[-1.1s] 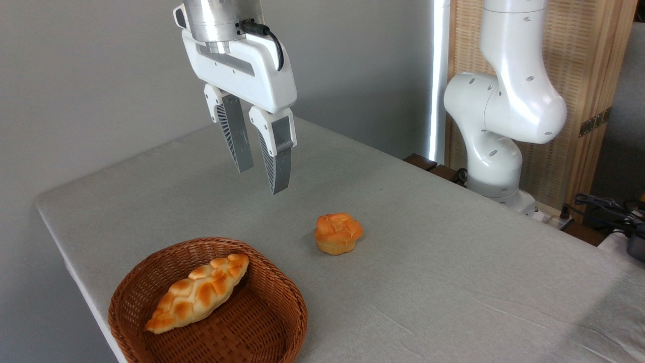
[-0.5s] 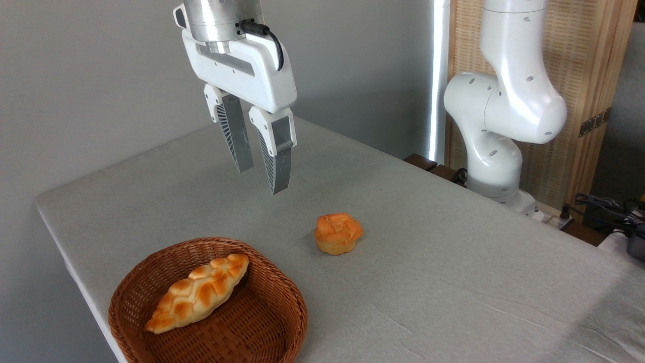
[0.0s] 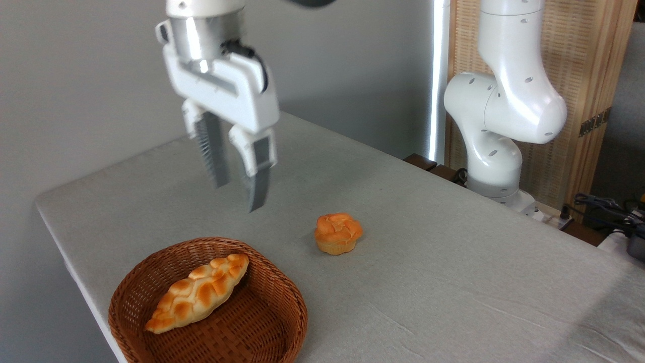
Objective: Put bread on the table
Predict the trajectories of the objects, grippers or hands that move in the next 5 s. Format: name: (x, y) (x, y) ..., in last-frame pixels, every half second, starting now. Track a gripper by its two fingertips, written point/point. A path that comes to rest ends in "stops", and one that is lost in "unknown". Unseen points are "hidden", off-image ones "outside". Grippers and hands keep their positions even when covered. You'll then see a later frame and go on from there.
long braided bread loaf: (198, 293) (198, 293) (198, 293) (198, 293) (198, 293) (190, 289) (216, 254) (294, 220) (352, 249) (367, 261) (371, 265)
robot gripper: (223, 186)/(256, 209) (178, 251)/(214, 276) (187, 264)/(217, 291) (193, 270)/(218, 298) (198, 280)/(223, 306) (197, 279)/(214, 295) (224, 240)/(239, 254) (299, 207)/(314, 221) (358, 237)/(371, 249) (355, 237)/(381, 258) (293, 186)/(324, 206)

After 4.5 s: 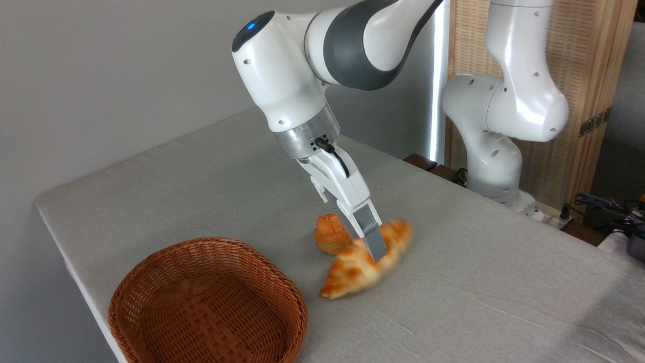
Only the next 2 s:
robot gripper: (355, 237)/(381, 258) (293, 186)/(324, 206) (252, 160)/(287, 179) (241, 172)/(280, 192) (240, 171)/(277, 192)

